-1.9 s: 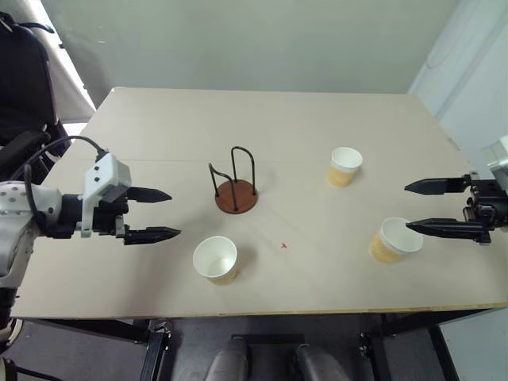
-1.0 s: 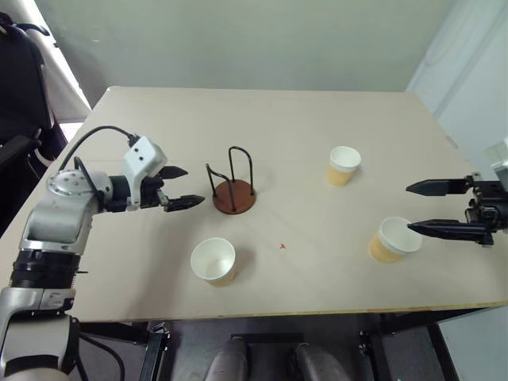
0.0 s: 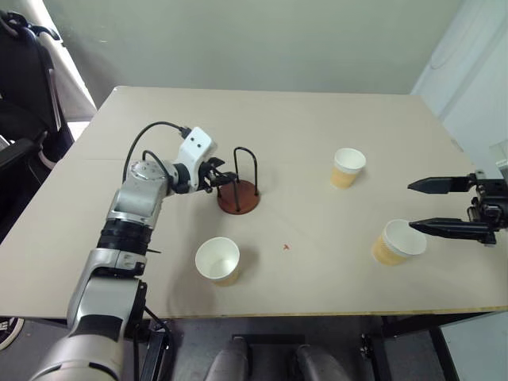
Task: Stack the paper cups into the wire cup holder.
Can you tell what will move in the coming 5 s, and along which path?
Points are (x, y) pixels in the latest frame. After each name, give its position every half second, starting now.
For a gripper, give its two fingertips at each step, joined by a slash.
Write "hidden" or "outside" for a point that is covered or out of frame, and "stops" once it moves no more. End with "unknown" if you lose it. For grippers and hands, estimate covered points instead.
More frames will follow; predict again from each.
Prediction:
wire cup holder with wooden base: (237, 185) (253, 184) (290, 231) (296, 244) (292, 248) (291, 249) (289, 249) (286, 248) stops
yellow and white paper cup: (398, 242) (401, 243) (401, 243) (401, 243) (401, 243) (400, 242) (398, 242) (384, 220) (331, 198) (301, 203) (290, 230)
left gripper: (225, 162)/(238, 175) (248, 166)/(248, 168) (291, 204)/(291, 208) (300, 219)/(300, 223) (295, 212)/(294, 242) (263, 203)/(262, 240) (224, 189)/(224, 230) (200, 182)/(202, 225) (192, 183)/(196, 226) (187, 188)/(191, 230) (181, 191)/(187, 234)
right gripper: (407, 187)/(408, 224) (408, 184)/(408, 221) (410, 187)/(409, 225) (417, 193)/(413, 230) (417, 188)/(412, 226) (408, 205)/(405, 237) (397, 232)/(393, 252) (387, 222)/(382, 232) (340, 201)/(334, 212) (310, 207)/(305, 221) (301, 197)/(309, 227)

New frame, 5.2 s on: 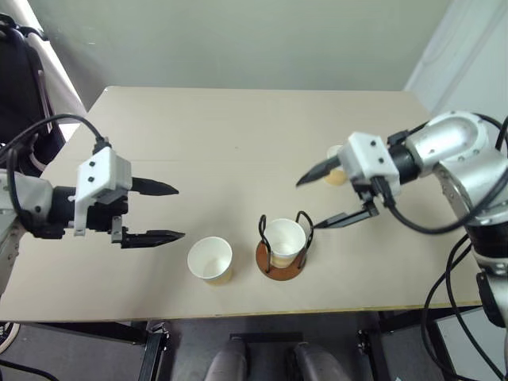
yellow and white paper cup: (341, 165) (339, 165) (338, 164) (340, 165) (337, 166) (315, 153) (283, 210) (284, 213) (283, 215) (280, 225) (279, 237)
yellow and white paper cup: (211, 260) (209, 260) (206, 260) stops
left gripper: (179, 192)/(186, 234) (176, 195)/(184, 237) (174, 198)/(183, 240) (175, 200)/(184, 242) (175, 202)/(185, 244) (173, 199)/(183, 242) (179, 202)/(187, 244) (173, 196)/(179, 243) (165, 190)/(170, 243) (161, 195)/(166, 248) (173, 208)/(176, 254)
right gripper: (296, 186)/(312, 227) (312, 158)/(321, 199) (321, 154)/(325, 188) (329, 159)/(330, 182) (333, 167)/(333, 176) (323, 155)/(319, 164) (300, 210)/(298, 223) (297, 214)/(295, 226) (294, 217)/(293, 228) (289, 214)/(296, 233) (311, 183)/(329, 233)

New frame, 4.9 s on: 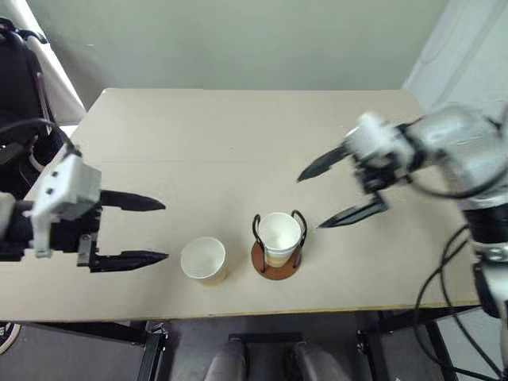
wire cup holder with wooden base: (278, 248) (274, 248) (280, 248) (282, 248) (282, 248) (282, 248) (283, 248) (285, 248) (291, 250) stops
yellow and white paper cup: (279, 243) (275, 243) (281, 244) (283, 244) (283, 244) (283, 244) (284, 244) (287, 244) (294, 245) stops
yellow and white paper cup: (279, 237) (275, 237) (282, 238) (283, 237) (283, 237) (284, 237) (285, 237) (287, 237) (294, 240) stops
yellow and white paper cup: (204, 261) (200, 262) (206, 260) (212, 256) (212, 257) (213, 257) (213, 256) (214, 245) (277, 174) (294, 209) (292, 223)
left gripper: (166, 207)/(169, 256) (202, 210)/(202, 248) (211, 225)/(211, 237) (217, 228)/(216, 232) (219, 221)/(218, 224) (219, 213)/(217, 238) (229, 233)/(227, 252) (231, 226)/(231, 232) (292, 146)/(296, 156) (315, 187)/(317, 198) (315, 207)/(306, 221)
right gripper: (297, 180)/(316, 228) (365, 195)/(383, 252) (376, 207)/(387, 265) (385, 202)/(391, 260) (383, 202)/(389, 260) (378, 203)/(383, 260) (374, 202)/(380, 259) (382, 201)/(388, 257) (386, 203)/(388, 259) (396, 207)/(395, 265) (396, 214)/(393, 273)

